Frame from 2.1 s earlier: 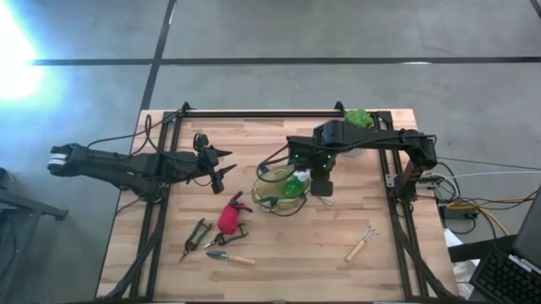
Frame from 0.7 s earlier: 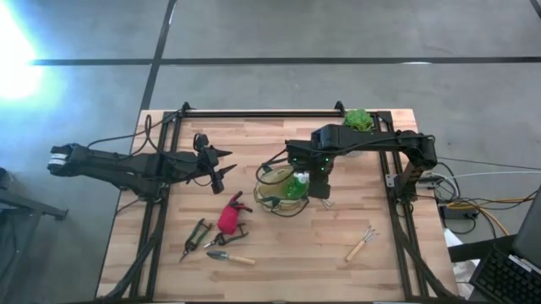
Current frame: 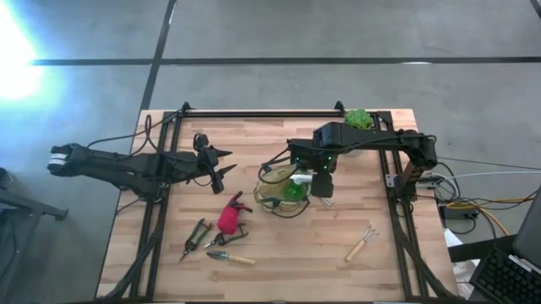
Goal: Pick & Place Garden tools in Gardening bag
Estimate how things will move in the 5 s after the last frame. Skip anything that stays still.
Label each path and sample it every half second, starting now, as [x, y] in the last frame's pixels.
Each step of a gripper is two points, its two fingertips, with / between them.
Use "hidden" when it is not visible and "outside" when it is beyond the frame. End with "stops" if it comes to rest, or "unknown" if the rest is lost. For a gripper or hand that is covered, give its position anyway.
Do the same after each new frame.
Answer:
robot's left gripper: [232, 153]/[237, 164] [232, 153]/[237, 164] [231, 159]/[235, 169] [229, 172]/[232, 181] [227, 194]/[231, 202] [226, 203]/[232, 210] [221, 212]/[227, 220] [224, 203]/[233, 213] [227, 206]/[236, 216] [229, 207]/[237, 217] [231, 207]/[234, 213]
robot's right gripper: [320, 182]/[321, 173] [320, 178]/[322, 171] [335, 185]/[335, 183] [344, 191]/[344, 191] [356, 185]/[356, 185] [358, 169]/[358, 169] stops

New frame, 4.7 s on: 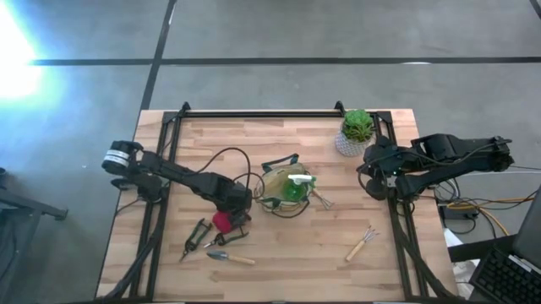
pink spray bottle: [228, 215] [227, 211] [225, 201] [238, 189] [256, 181] [266, 182] [269, 183] [271, 184] [272, 185] stops
robot's left gripper: [229, 206]/[236, 216] [233, 207]/[234, 210] [230, 196]/[231, 199] [251, 169]/[252, 171] [261, 168]/[262, 171] [270, 173]/[270, 176] [272, 172]/[272, 176] [275, 175]/[276, 178] [276, 176]/[277, 179] [275, 178]/[276, 181] [281, 178]/[282, 181]

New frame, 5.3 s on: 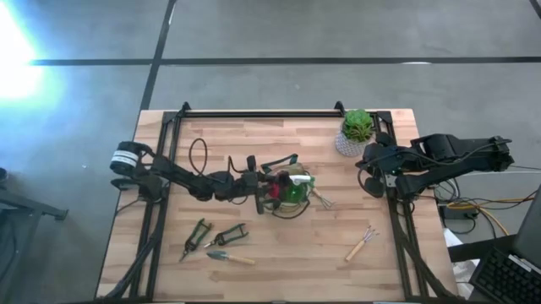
pink spray bottle: [278, 187] [277, 189] [276, 190] [279, 192] [279, 191] [274, 191] [272, 191] [271, 191] stops
robot's left gripper: [282, 179]/[283, 182] [281, 182]/[282, 185] [280, 184]/[280, 187] [282, 186]/[282, 188] [281, 183]/[282, 191] [274, 182]/[276, 194] [268, 182]/[270, 196] [256, 180]/[257, 194] [246, 174]/[248, 188] [238, 168]/[241, 183] [228, 178]/[232, 193]

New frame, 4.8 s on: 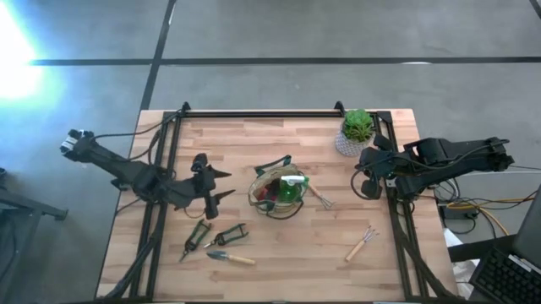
robot's left gripper: [232, 175]/[235, 190] [222, 184]/[227, 198] [217, 204]/[219, 218] [209, 215]/[214, 225] [190, 221]/[199, 228] [189, 215]/[197, 224] [192, 215]/[200, 223] [192, 220]/[200, 228] stops
robot's right gripper: [355, 168]/[355, 168] [355, 168]/[355, 168] [355, 168]/[355, 168] [354, 168]/[354, 168] [353, 168]/[353, 168] [353, 168]/[353, 168] [352, 168]/[352, 167] [352, 168]/[352, 167] [353, 165]/[353, 165] [374, 155]/[374, 155] [395, 146]/[396, 146]

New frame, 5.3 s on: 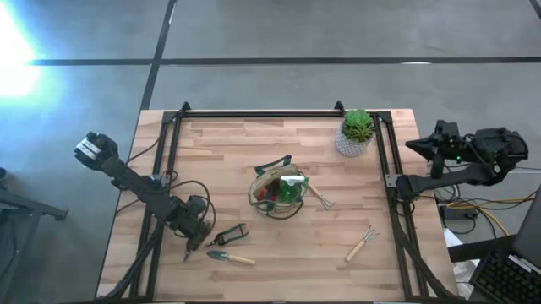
green-handled pruning shears: [195, 238] [195, 233] [196, 229] [205, 222] [213, 215] [222, 203] [231, 203] [239, 209] [234, 203] [236, 198] [239, 192]
robot's left gripper: [193, 221]/[200, 227] [200, 217]/[201, 217] [201, 216]/[202, 217] [212, 213]/[212, 215] [221, 202]/[221, 203] [229, 189]/[230, 191] [236, 192]/[237, 193] [243, 202]/[244, 203] [235, 192]/[235, 194] [237, 190]/[237, 192] [241, 183]/[241, 184]

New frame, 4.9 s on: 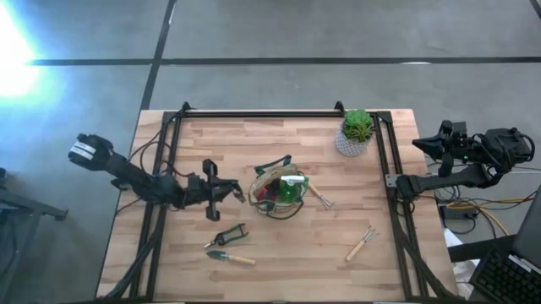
pink spray bottle: [267, 192] [268, 191] [269, 190] [269, 190] [269, 191] [269, 191] [270, 191] [274, 191] [278, 190] stops
green-handled pruning shears: [238, 193] [247, 191] [254, 190] [252, 190] [252, 193] [253, 197] [255, 199] [260, 196] [265, 194] stops
robot's left gripper: [238, 182]/[238, 184] [248, 181]/[248, 183] [253, 176]/[254, 178] [250, 178]/[250, 180] [251, 181]/[251, 182] [252, 188]/[252, 190] [252, 189]/[253, 190] [255, 185]/[255, 187] [265, 185]/[266, 187] [265, 181]/[265, 182] [267, 187]/[267, 188]

